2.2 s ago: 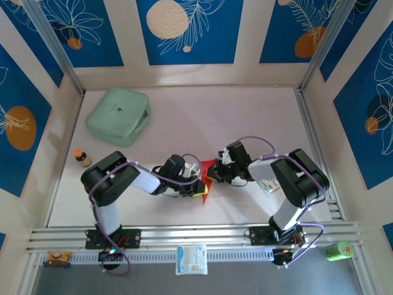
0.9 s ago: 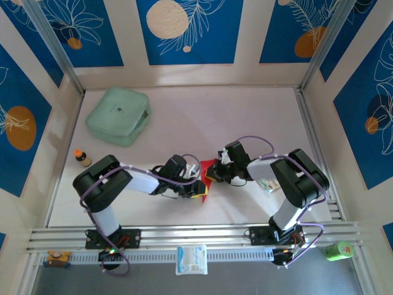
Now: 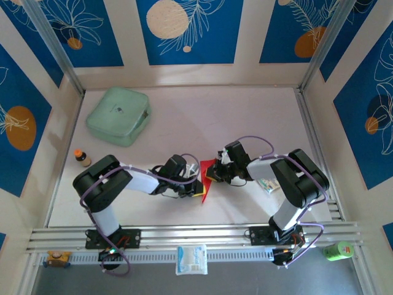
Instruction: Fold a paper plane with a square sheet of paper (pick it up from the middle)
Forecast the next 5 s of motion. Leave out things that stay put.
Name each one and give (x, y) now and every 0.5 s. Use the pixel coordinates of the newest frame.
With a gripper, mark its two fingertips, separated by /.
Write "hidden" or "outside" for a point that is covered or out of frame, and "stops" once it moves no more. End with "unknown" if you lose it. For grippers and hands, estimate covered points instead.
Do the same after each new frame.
robot's left gripper: (205, 192)/(205, 192) (204, 194)/(204, 194) (204, 196)/(205, 196) (204, 199)/(205, 198) (202, 202)/(204, 201) (204, 187)/(204, 186) (212, 186)/(212, 186) (209, 191)/(210, 191) (208, 195)/(208, 195) (202, 207)/(202, 207) (203, 188)/(204, 188)

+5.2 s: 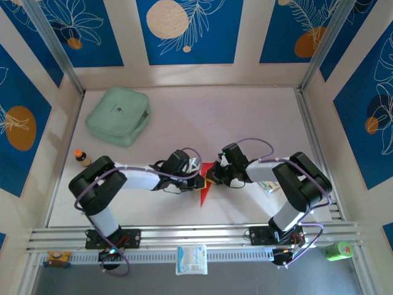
robot's right gripper: (206, 178)/(207, 178) (211, 176)/(212, 176) (209, 178)/(210, 179) (212, 178)/(213, 179) (217, 170)/(218, 170) (213, 173)/(214, 174) (223, 161)/(224, 162) (214, 160)/(215, 160) (209, 186)/(209, 186) stops

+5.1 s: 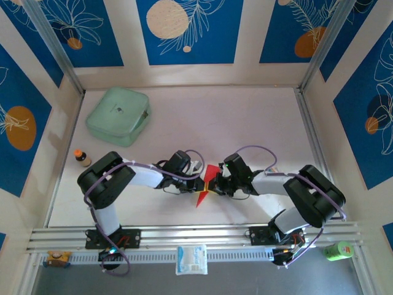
red folded paper: (208, 180) (208, 180) (208, 180) (208, 181) (208, 181) (208, 181) (208, 181) (209, 181) (193, 177) (178, 173) (179, 175)
robot's left gripper: (204, 191)/(205, 191) (204, 191)/(204, 191) (194, 188)/(199, 187) (191, 189)/(196, 188) (196, 189)/(199, 189) (199, 190)/(202, 190) (202, 191)/(205, 190) (207, 191)/(207, 191) (185, 173)/(185, 173) (176, 179)/(177, 179) (177, 181)/(178, 181)
robot's right gripper: (208, 188)/(209, 189) (213, 174)/(214, 175) (213, 174)/(215, 175) (216, 185)/(220, 187) (212, 191)/(215, 192) (211, 190)/(213, 192) (211, 191)/(213, 192) (211, 191)/(213, 192) (214, 186)/(217, 187) stops

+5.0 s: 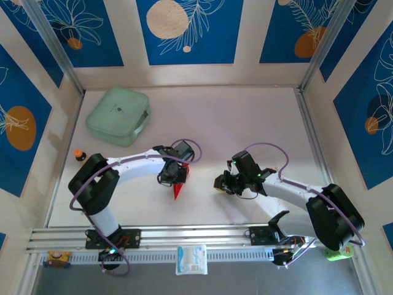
red folded paper: (179, 175) (179, 175) (180, 174) (183, 172) (185, 170) (188, 167) stops
robot's left gripper: (177, 181)/(178, 181) (176, 183)/(178, 183) (176, 184)/(179, 184) (180, 180)/(186, 180) (184, 177)/(192, 177) (183, 174)/(193, 174) (165, 155)/(181, 155) (109, 151)/(132, 149) (118, 144)/(140, 146) (114, 141)/(135, 141) (115, 140)/(136, 140)
robot's right gripper: (215, 186)/(218, 187) (214, 185)/(217, 186) (214, 185)/(217, 186) (218, 180)/(221, 182) (222, 177)/(225, 178) (225, 176)/(229, 178) (238, 153)/(251, 156) (251, 150)/(267, 150) (248, 139)/(263, 137) (248, 139)/(268, 138) (248, 138)/(268, 138)

